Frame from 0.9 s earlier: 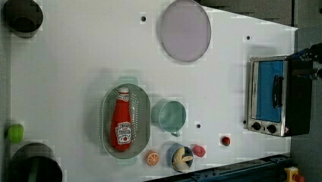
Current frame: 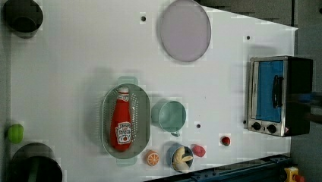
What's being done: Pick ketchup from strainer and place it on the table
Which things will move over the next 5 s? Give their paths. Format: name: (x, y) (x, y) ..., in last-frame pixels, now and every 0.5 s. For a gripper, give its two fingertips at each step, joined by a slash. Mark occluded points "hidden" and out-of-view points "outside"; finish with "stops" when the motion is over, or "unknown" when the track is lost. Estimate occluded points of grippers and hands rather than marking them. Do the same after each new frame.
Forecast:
red ketchup bottle: (121, 122) (121, 122) (121, 122) (121, 122) (121, 122) (122, 119) (131, 118) (160, 108) (204, 83) (237, 81) (239, 89)
black robot gripper: (290, 97)/(292, 109) (199, 112)/(200, 118) (143, 117)/(144, 122) (120, 118)/(128, 121) (111, 125)/(127, 126) (110, 126)/(130, 127) (119, 124)/(139, 127) (146, 114)/(168, 118) (192, 87)/(212, 90) (227, 83)/(246, 85) (230, 89)/(247, 91)

